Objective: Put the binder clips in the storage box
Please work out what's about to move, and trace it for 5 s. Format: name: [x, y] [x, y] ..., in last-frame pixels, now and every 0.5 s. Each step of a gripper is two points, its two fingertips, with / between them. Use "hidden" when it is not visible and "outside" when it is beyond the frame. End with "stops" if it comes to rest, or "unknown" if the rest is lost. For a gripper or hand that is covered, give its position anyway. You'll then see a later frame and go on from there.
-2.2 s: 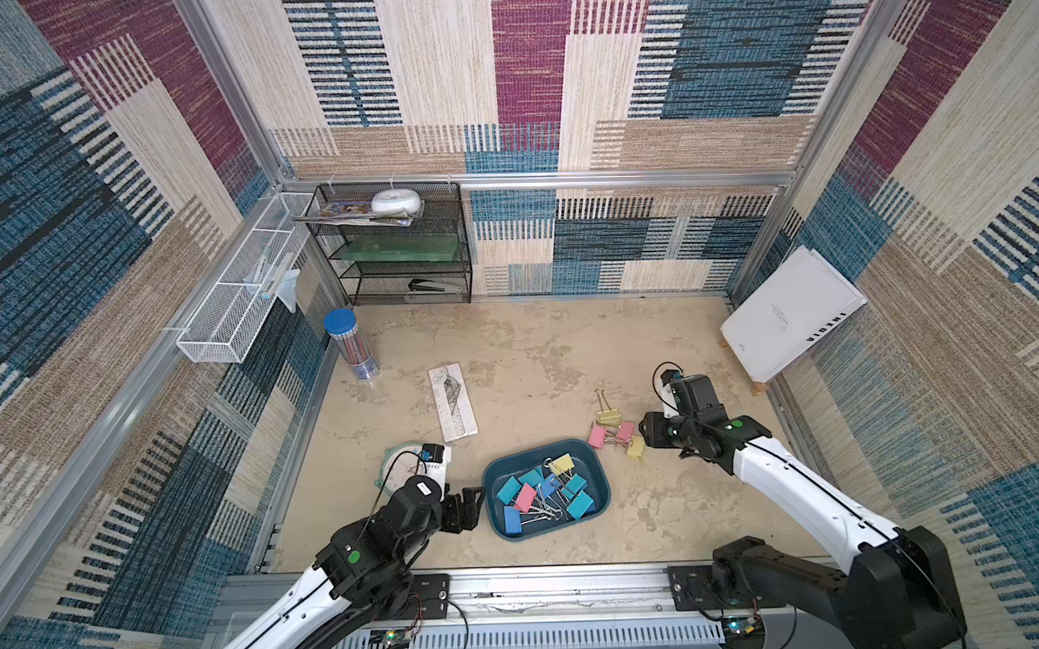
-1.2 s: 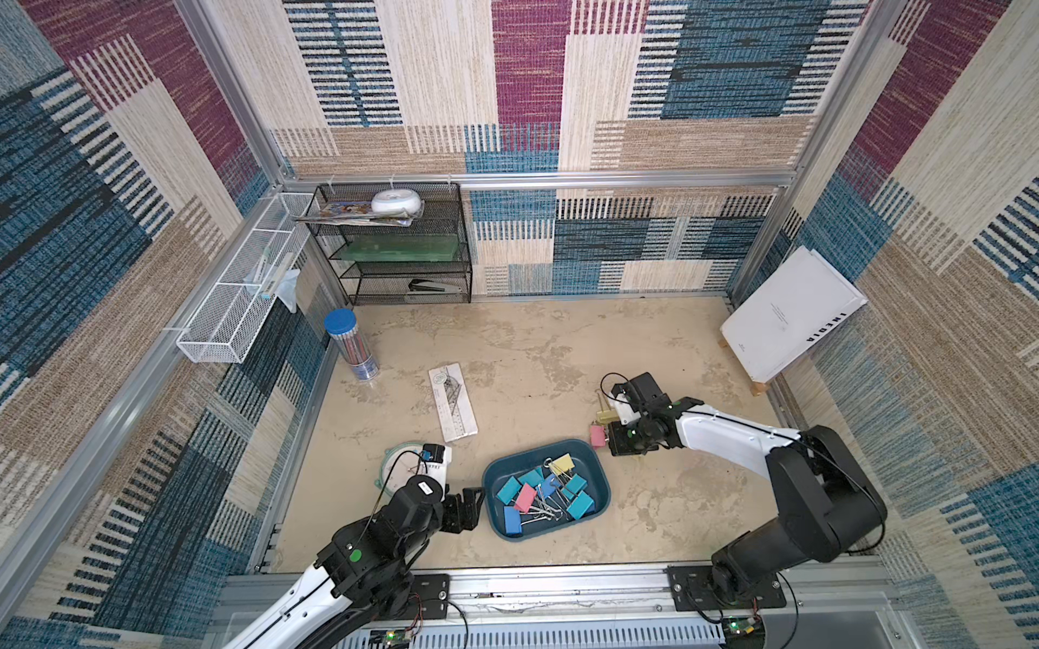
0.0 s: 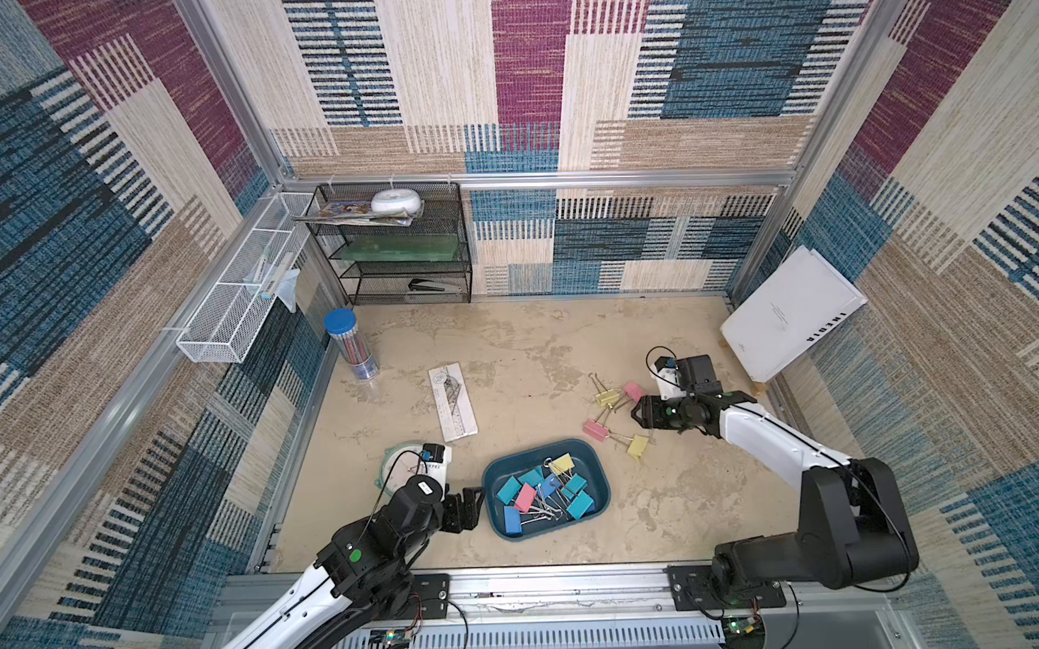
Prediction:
yellow binder clip: [636, 445] [630, 446] [621, 454] [619, 454] hidden hidden hidden [564, 493] [554, 503] stops
robot's right gripper: [632, 414]/[653, 415] [625, 432]/[643, 434] [624, 448]/[641, 451] [613, 454]/[634, 453] [608, 458]/[632, 454] [608, 457]/[626, 453] [613, 431]/[633, 428] [558, 492]/[573, 480] [546, 501]/[570, 480] [637, 412]/[639, 412] [627, 405]/[629, 405]

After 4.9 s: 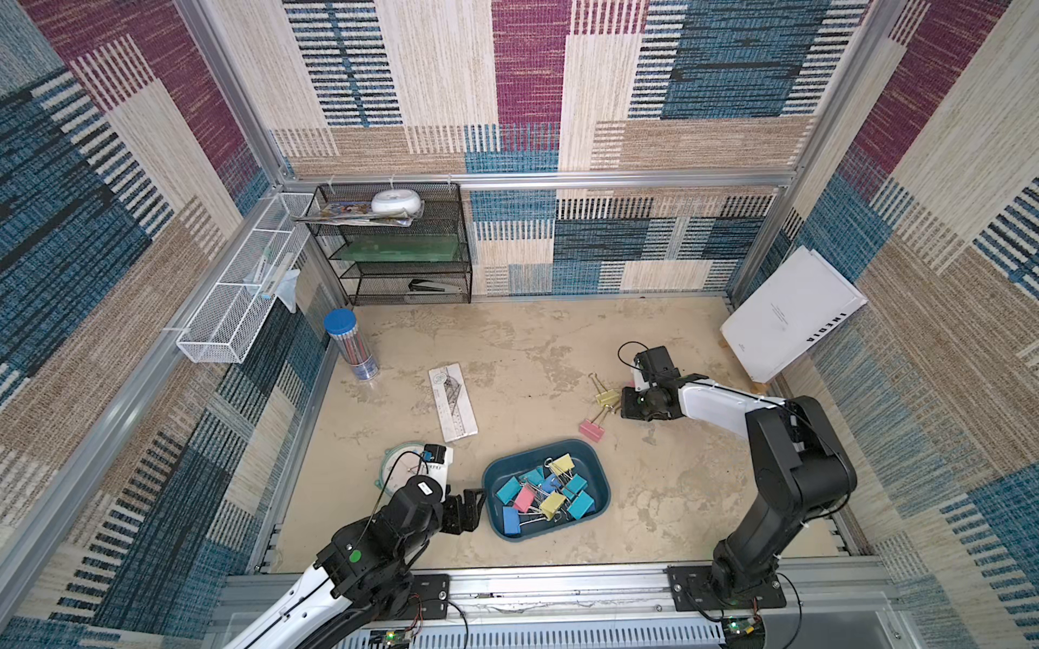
pink binder clip: hidden [630, 370] [628, 363] [628, 363] [628, 363] hidden hidden hidden hidden [510, 479] [510, 479]
robot's right gripper: [627, 409]/[628, 409] [639, 378]/[640, 378] [630, 359]/[658, 360] [618, 360]/[645, 357] [620, 360]/[639, 359] [613, 343]/[632, 340] [538, 457]/[550, 441] [512, 490]/[520, 469] [501, 495]/[509, 465] [549, 410]/[569, 389] [580, 381]/[586, 379]

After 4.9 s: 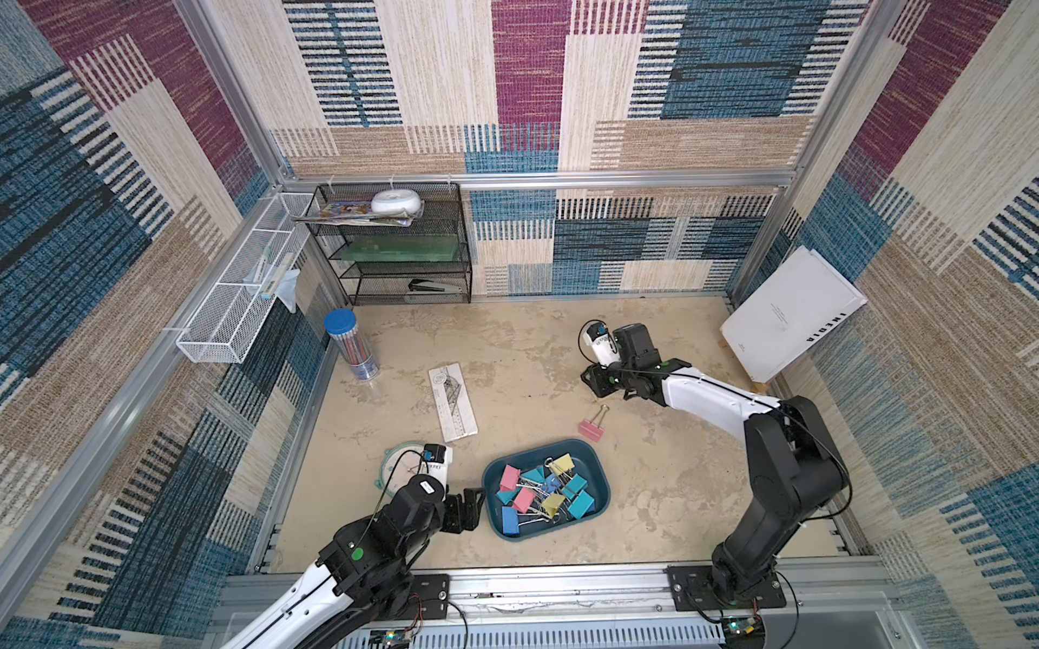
yellow binder clip: hidden [604, 393] [606, 392] [607, 391] hidden hidden hidden hidden hidden hidden [570, 470]
robot's right gripper: [582, 377]/[593, 373] [579, 386]/[581, 385] [593, 373]/[595, 372] [588, 360]/[612, 353] [599, 386]/[625, 382] [597, 398]/[623, 395] [596, 395]/[618, 392] [591, 379]/[610, 375] [561, 465]/[576, 450] [568, 476]/[582, 455] [569, 460]/[584, 439]

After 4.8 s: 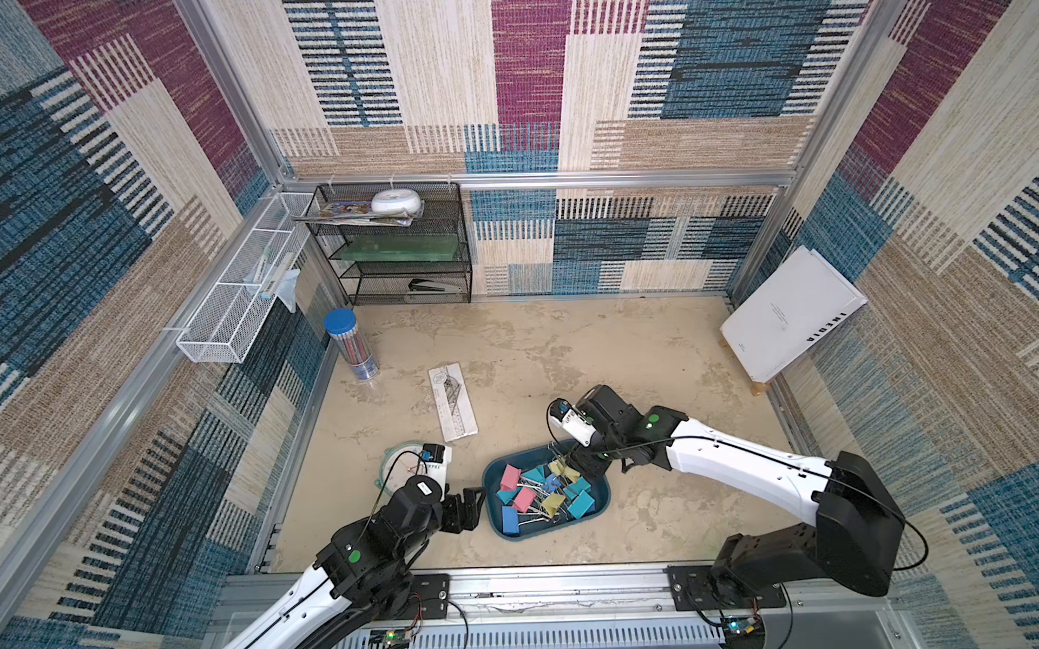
pink binder clip: hidden hidden hidden [591, 428] [584, 417] [578, 406] [571, 394] [571, 393] [566, 386] [562, 383] hidden
robot's right gripper: [568, 464]/[584, 441] [568, 456]/[578, 443] [557, 464]/[569, 448] [618, 412]/[623, 410] [609, 450]/[611, 450] [589, 421]/[591, 420] [581, 381]/[596, 379] [590, 406]/[591, 406] [579, 363]/[580, 363] [565, 388]/[585, 390] [552, 386]/[572, 390]

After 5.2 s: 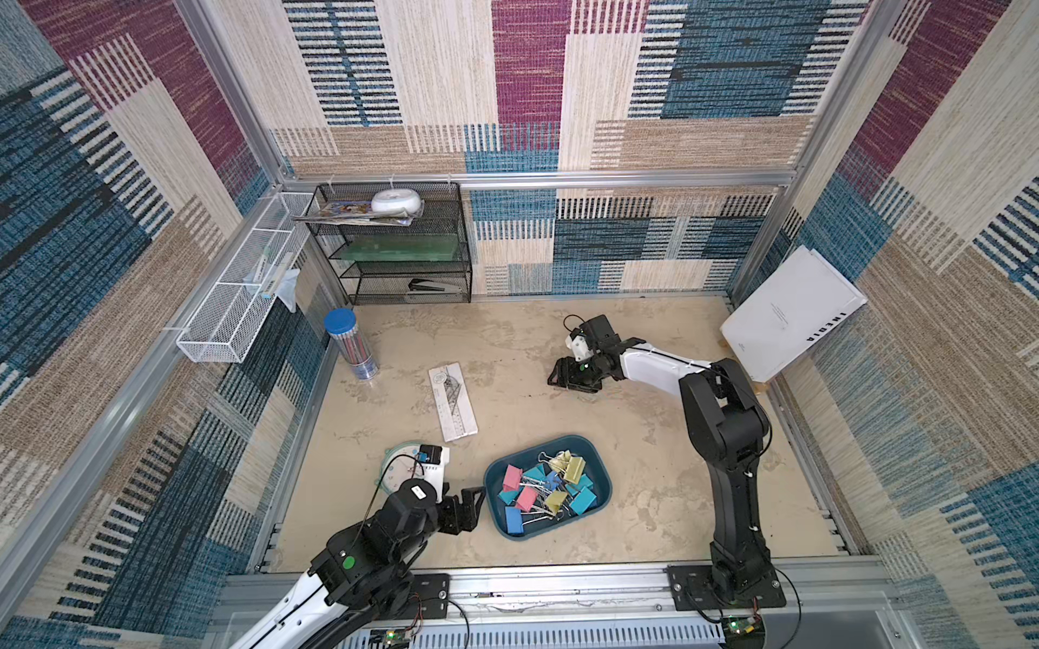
pink binder clip: hidden [557, 372] [557, 372] [561, 373] hidden hidden hidden hidden hidden [573, 487] [573, 487]
robot's right gripper: [549, 382]/[569, 386] [538, 368]/[570, 371] [538, 373]/[571, 373] [549, 377]/[571, 376] [554, 372]/[570, 372] [569, 388]/[587, 385] [557, 429]/[576, 421] [548, 495]/[566, 482] [559, 499]/[581, 478] [549, 469]/[580, 444] [600, 397]/[641, 389]

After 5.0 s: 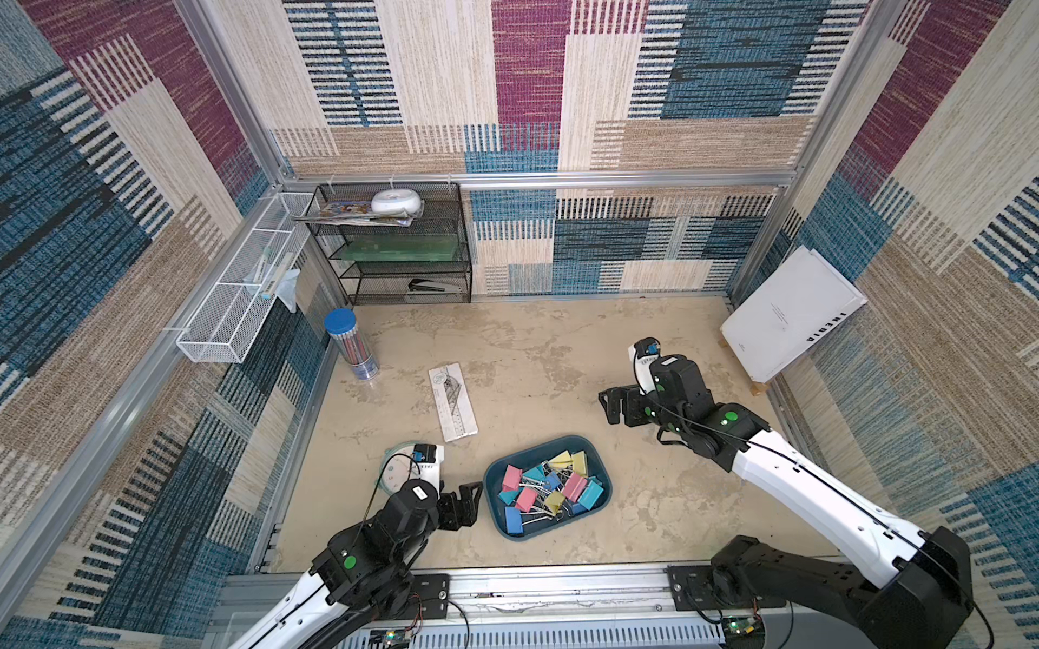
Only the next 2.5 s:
robot's left gripper: [444, 484]/[481, 485] [424, 424]/[471, 419] [365, 423]/[411, 407] [367, 412]/[410, 400] [382, 397]/[423, 390] [384, 396]/[425, 389]
robot's right gripper: [602, 395]/[643, 389] [651, 387]/[692, 395] [669, 370]/[711, 376] [678, 382]/[722, 385] stops

